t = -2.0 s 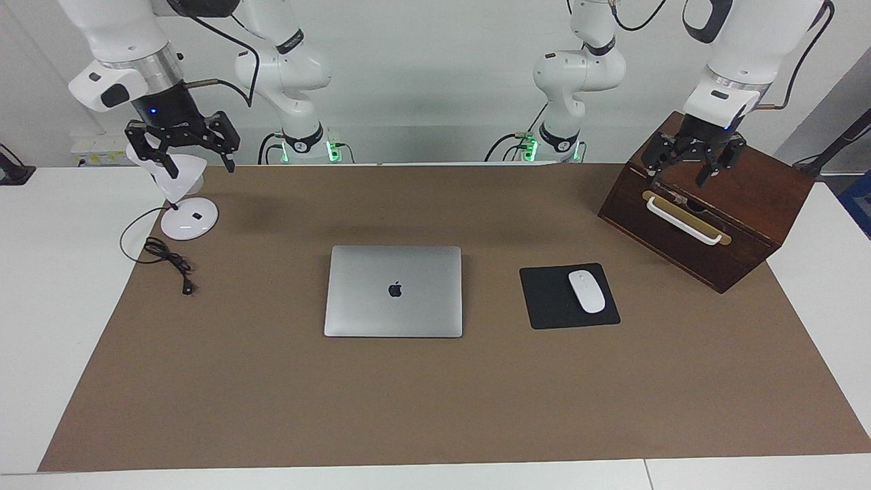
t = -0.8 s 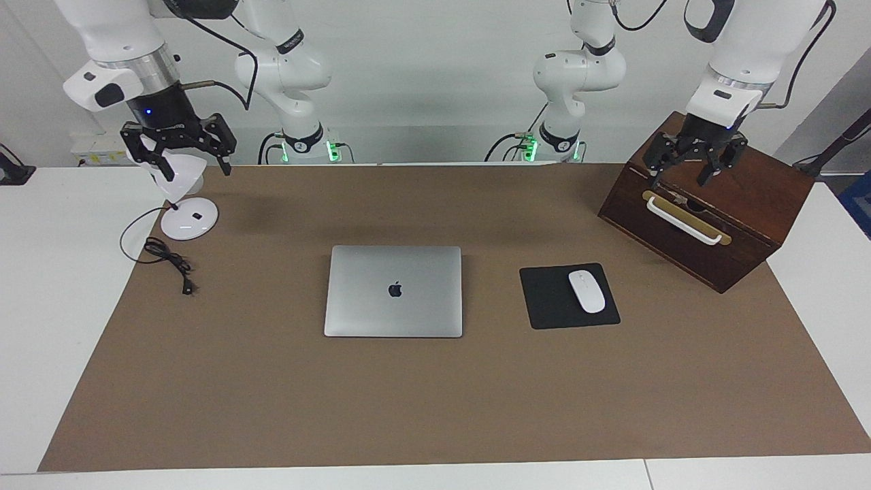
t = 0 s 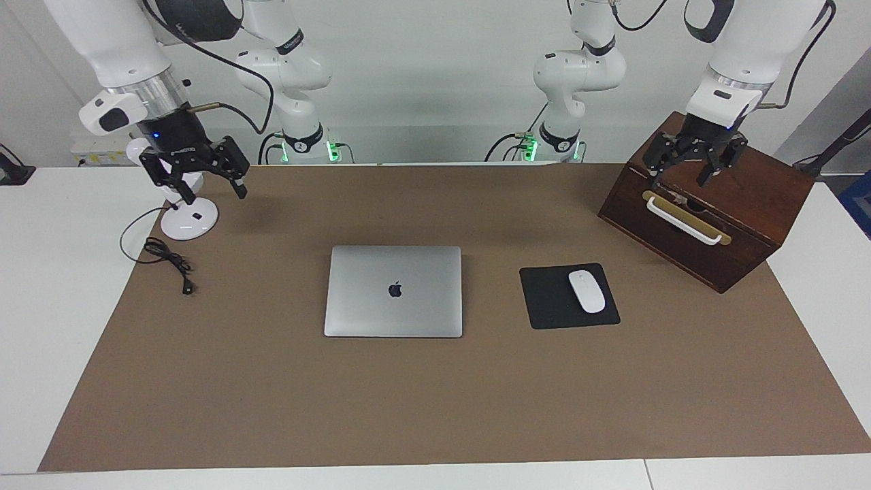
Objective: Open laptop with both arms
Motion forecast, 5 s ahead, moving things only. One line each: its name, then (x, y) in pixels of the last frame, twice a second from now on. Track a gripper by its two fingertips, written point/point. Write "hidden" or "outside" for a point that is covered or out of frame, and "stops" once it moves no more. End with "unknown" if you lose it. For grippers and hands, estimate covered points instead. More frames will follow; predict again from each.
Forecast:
robot's left gripper: (654, 183)/(700, 182) (653, 183)/(698, 182) (669, 189)/(677, 188) (667, 195)/(667, 195) (622, 213)/(622, 213) (579, 207)/(579, 207) (547, 211)/(547, 211) (512, 229)/(513, 229) (486, 241)/(486, 241) (461, 242)/(461, 242) (451, 249)/(452, 249)
robot's right gripper: (193, 201)/(241, 196) (252, 216)/(283, 214) (313, 215)/(334, 214) (349, 201)/(364, 196) (373, 176)/(380, 171) (376, 181)/(384, 182) (369, 194)/(379, 198) (364, 209)/(375, 215) (367, 214)/(379, 221) (369, 220)/(382, 227) (368, 228)/(382, 236)

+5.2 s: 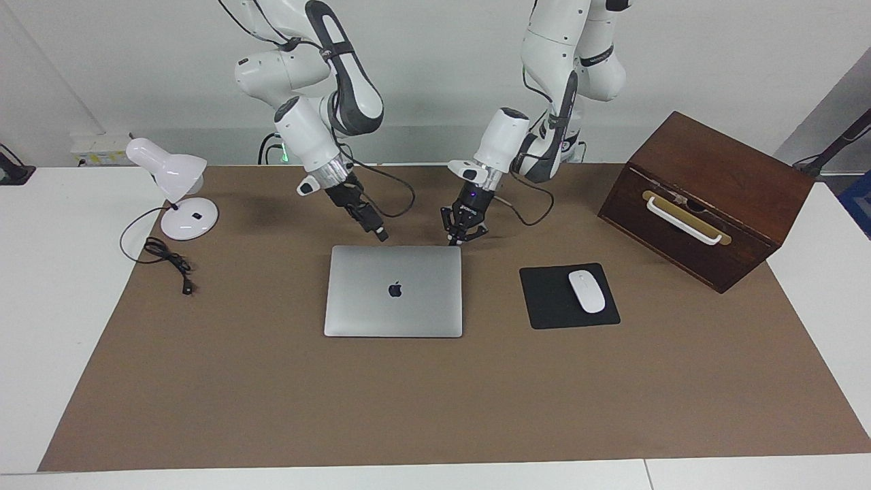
robot's right gripper: (370, 231)/(384, 240) (370, 239)/(385, 247) (369, 244)/(383, 252) (370, 247)/(384, 256) (372, 249)/(386, 258) (378, 255)/(393, 262) (382, 262)/(397, 267) (377, 272)/(392, 275) (372, 283)/(387, 286) (366, 293)/(381, 297) (368, 306)/(383, 310)

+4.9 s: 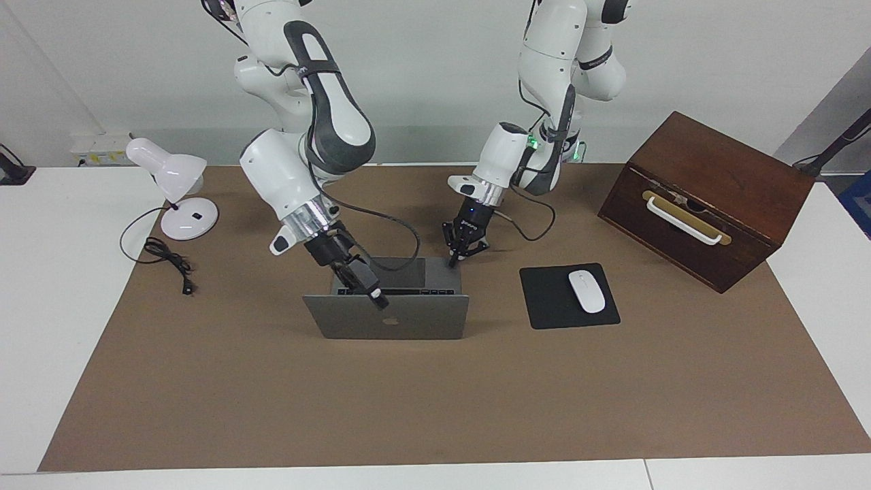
robot's left gripper: (452, 268)/(452, 268) (452, 268)/(452, 268) (452, 268)/(453, 269) (450, 270)/(451, 270) (463, 268)/(464, 268) (498, 255)/(498, 255) (584, 221)/(584, 221) (632, 195)/(645, 196) (652, 169)/(699, 169) (670, 160)/(718, 159) (673, 166)/(719, 164)
robot's right gripper: (368, 303)/(382, 307) (370, 307)/(386, 311) (385, 268)/(399, 266) (309, 252)/(344, 244) (236, 237)/(283, 231) (202, 190)/(251, 187) (203, 187)/(250, 186) (203, 186)/(251, 185) (193, 186)/(241, 186) (196, 184)/(244, 183) (203, 183)/(252, 181)

